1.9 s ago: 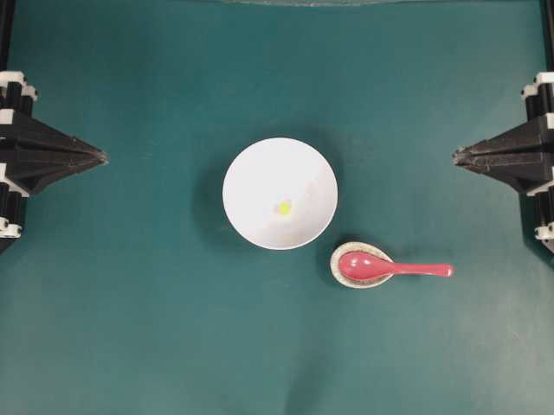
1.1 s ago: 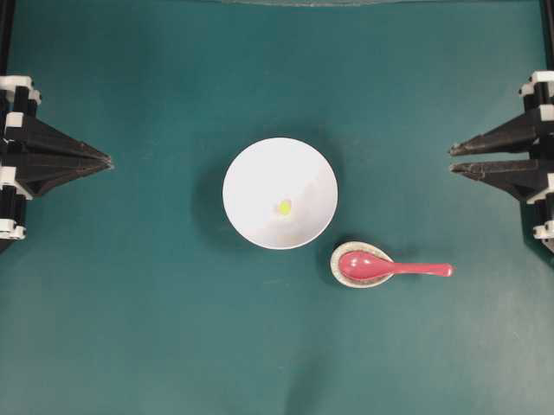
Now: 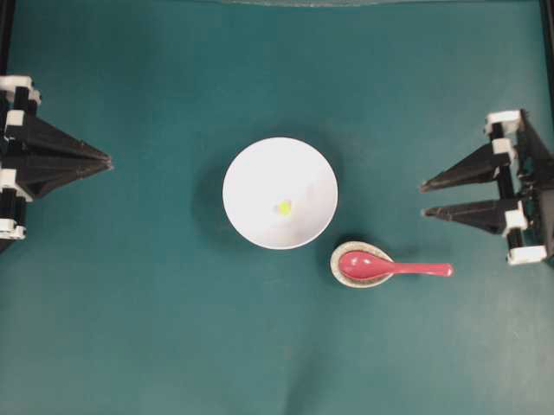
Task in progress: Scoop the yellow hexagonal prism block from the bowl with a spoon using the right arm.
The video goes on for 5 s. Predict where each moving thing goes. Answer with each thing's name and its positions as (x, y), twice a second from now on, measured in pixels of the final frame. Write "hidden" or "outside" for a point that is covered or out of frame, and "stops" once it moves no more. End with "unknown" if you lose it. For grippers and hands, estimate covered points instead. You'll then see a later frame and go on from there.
robot's right gripper: (444, 198) (431, 239) (427, 254) (420, 263) (417, 264) stops

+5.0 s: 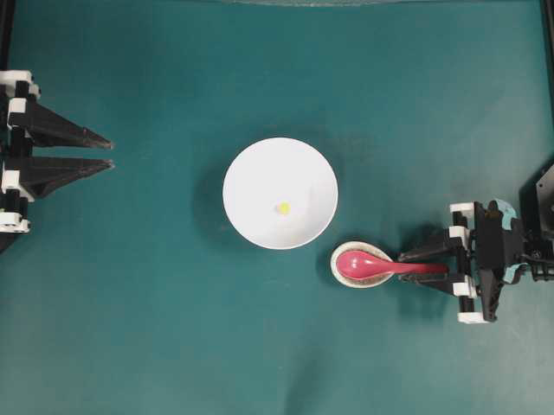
red ceramic spoon: (389, 266) (389, 266) (386, 269) (384, 272) (374, 261) (369, 225) (354, 201) (335, 182) (328, 185) (323, 202) (319, 205)
robot's right gripper: (416, 266) (416, 265) (415, 266) (414, 269) (402, 262) (400, 220) (391, 185) (374, 168) (355, 172) (345, 186) (343, 190)

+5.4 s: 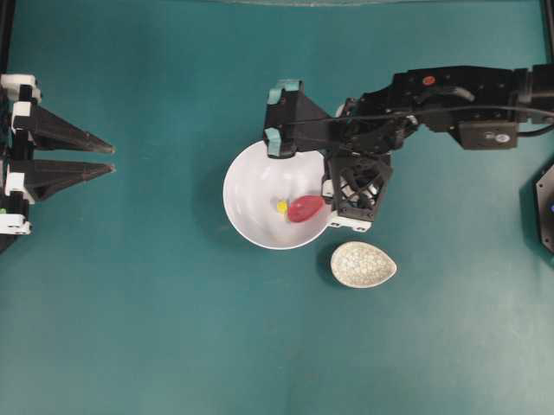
red ceramic spoon: (315, 205) (307, 199) (299, 192) (292, 188) (285, 189) (278, 190) (279, 189) (291, 184) (304, 180) (317, 173) (322, 168)
yellow hexagonal block: (281, 207) (274, 202) (267, 197) (259, 193) (253, 193) (246, 193) (247, 191) (259, 185) (271, 180) (280, 173) (281, 167)
robot's left gripper: (89, 156) (89, 156) (89, 156) (90, 157) (90, 158) (90, 157) (90, 158) (90, 157) (89, 157) (88, 157) (72, 152)
robot's right gripper: (331, 189) (312, 183) (314, 174) (307, 172) (292, 172) (289, 176) (298, 178) (320, 175) (340, 175) (354, 168) (359, 164)

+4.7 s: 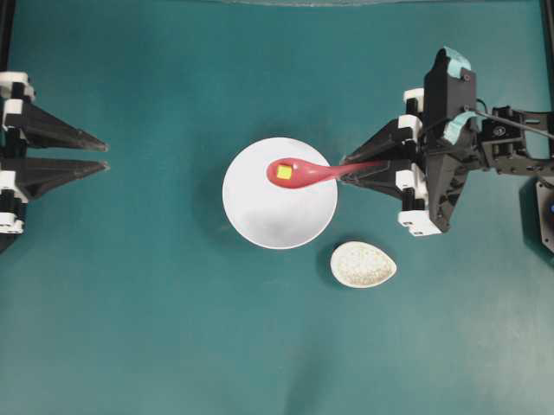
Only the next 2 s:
robot's left gripper: (81, 154) (79, 161) (78, 167) stops

